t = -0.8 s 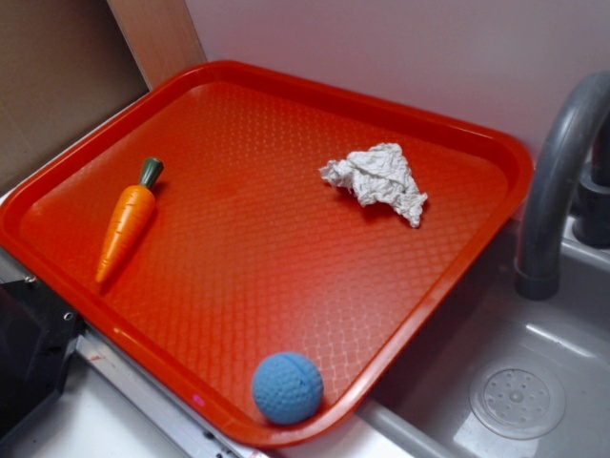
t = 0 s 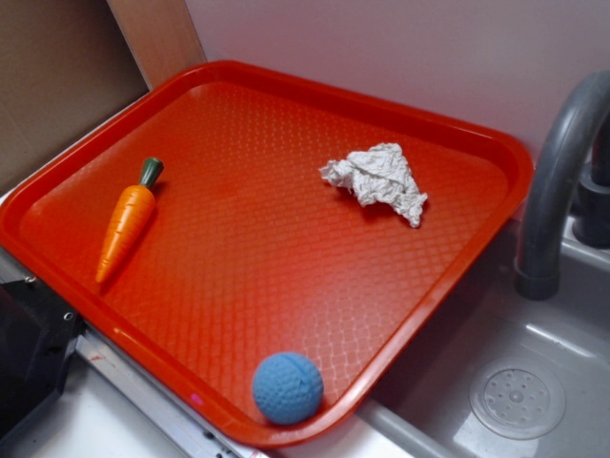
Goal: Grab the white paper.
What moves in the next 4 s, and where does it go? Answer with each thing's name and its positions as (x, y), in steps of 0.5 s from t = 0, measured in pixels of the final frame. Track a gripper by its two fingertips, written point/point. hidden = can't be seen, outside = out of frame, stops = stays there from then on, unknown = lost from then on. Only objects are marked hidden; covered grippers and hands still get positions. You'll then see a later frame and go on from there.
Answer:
crumpled white paper: (377, 180) (377, 180) (377, 180) (377, 180) (377, 180) (393, 189) (410, 203) (391, 202) (317, 126)
robot's right gripper: outside (34, 3)/(82, 16) (211, 38)/(260, 54) (324, 86)/(375, 104) (349, 131)/(396, 156) (392, 181)/(441, 208) (428, 210)/(468, 237) (404, 210)/(441, 236) (321, 107)/(359, 130)

